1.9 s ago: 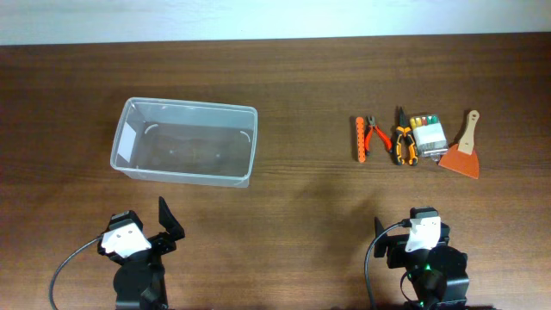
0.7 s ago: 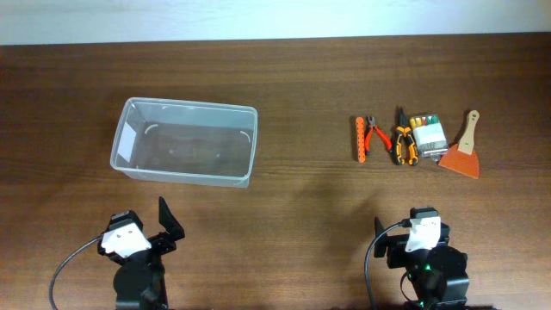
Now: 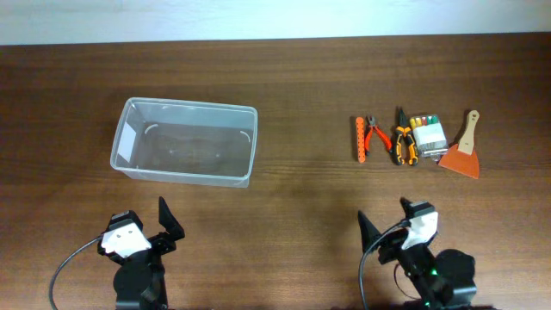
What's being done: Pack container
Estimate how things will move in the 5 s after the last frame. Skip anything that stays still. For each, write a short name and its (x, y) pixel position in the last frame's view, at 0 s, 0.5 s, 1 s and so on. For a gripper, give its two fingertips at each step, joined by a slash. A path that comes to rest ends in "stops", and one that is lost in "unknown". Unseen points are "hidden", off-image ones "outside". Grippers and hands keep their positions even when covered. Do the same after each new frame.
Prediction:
clear plastic container: (184, 142) (184, 142) (184, 142) (184, 142) (189, 141) (211, 138) (234, 134) (269, 121) (272, 126) (275, 131) (275, 131)
robot's right gripper: (361, 214)/(400, 201) (379, 176)/(426, 168) (334, 104)/(372, 109) (249, 141)/(285, 139) (248, 153)/(269, 152) (260, 158)/(261, 158) (303, 147)/(304, 147) (334, 140)/(334, 140) (329, 146)/(353, 145) (354, 83)/(398, 87) (468, 99)/(505, 121)

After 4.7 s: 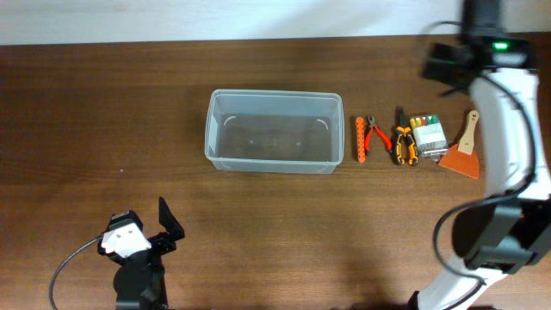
orange scraper with wooden handle: (463, 149) (462, 149) (461, 148) (459, 138) (460, 115) (344, 100) (304, 114) (298, 129) (293, 140) stops
clear case of colored screwdrivers: (429, 136) (429, 136) (429, 136) (427, 131) (423, 118) (423, 112) stops
robot's right gripper: (432, 68)/(476, 84) (461, 118)/(493, 137) (447, 136)/(474, 151) (452, 140)/(466, 148) (463, 123)/(471, 127) (330, 73)/(340, 70) (290, 121)/(295, 113) (290, 134)/(293, 122) (306, 101)/(331, 62) (425, 72)/(463, 86) (405, 103)/(439, 117)

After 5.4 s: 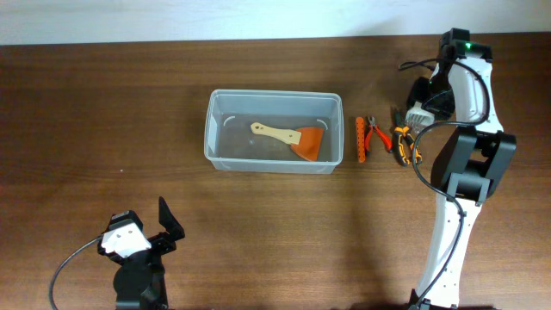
clear case of colored screwdrivers: (421, 109) (418, 80) (358, 63) (302, 128) (301, 154) stops
yellow and black long-nose pliers: (405, 141) (404, 142) (404, 142) (404, 142) (404, 142) (404, 142) (404, 142) (404, 142) (406, 139) (409, 136) (411, 114)
robot's right gripper: (409, 109)/(430, 117) (412, 108)/(431, 116) (336, 57)/(360, 49) (283, 146)/(291, 127) (296, 170)/(309, 140) (315, 56)/(355, 30) (391, 100)/(427, 104) (405, 144)/(434, 145) (410, 148)/(431, 147) (413, 156)/(420, 156) (420, 134)/(423, 134)

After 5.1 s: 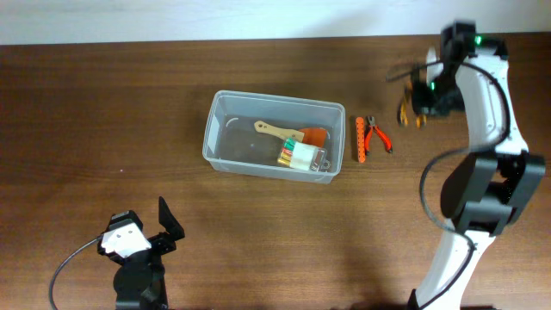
yellow and black long-nose pliers: (412, 102) (295, 116) (244, 131) (249, 147) (253, 154) stops
small red-handled cutters: (376, 135) (376, 135) (376, 135) (376, 135) (376, 135) (376, 135) (376, 135) (376, 135) (377, 134) (382, 117) (389, 94)
orange bit holder strip: (361, 139) hidden hidden (361, 139) (361, 139) (361, 139) (361, 139) (361, 139) (361, 139) (355, 138) (347, 136)
robot's right gripper: (420, 118)/(422, 118) (281, 92)/(282, 89) (261, 131)/(261, 129) (268, 149)/(268, 147) (266, 152)/(269, 142) (332, 40)/(365, 22) (394, 119)/(422, 123) (385, 146)/(405, 146) (382, 144)/(396, 143) (375, 143)/(376, 143) (401, 118)/(402, 118)

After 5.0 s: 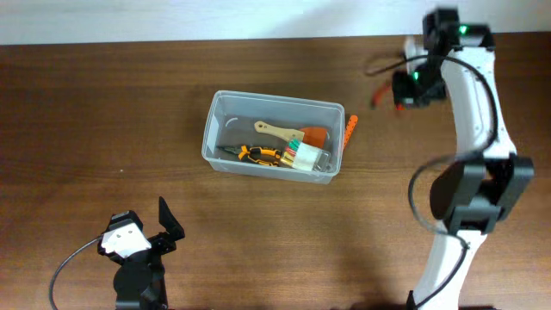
small red-handled cutters: (389, 92) (333, 107) (277, 122) (234, 134) (243, 136) (246, 134) (246, 134) (242, 134) stops
robot's right gripper: (399, 111)/(400, 111) (280, 97)/(281, 96) (249, 122)/(249, 121) (244, 127)/(244, 126) (246, 134)/(250, 113) (293, 82)/(326, 60) (390, 82)/(417, 95) (344, 116)/(364, 127) (343, 123)/(359, 133) (350, 131)/(353, 132) (375, 84)/(378, 85)

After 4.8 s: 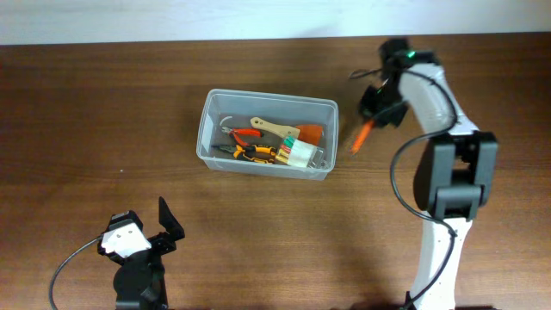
orange bit holder strip: (364, 132) (337, 132) (310, 132) (283, 132) stops
robot's right gripper: (365, 124)/(368, 126) (321, 63)/(324, 61) (277, 119)/(277, 116) (274, 126)/(287, 90) (372, 39)/(418, 25) (386, 47)/(432, 46) (400, 28)/(452, 23) (418, 115)/(477, 106) (386, 196)/(433, 187) (379, 210)/(423, 200) (374, 220)/(416, 210)

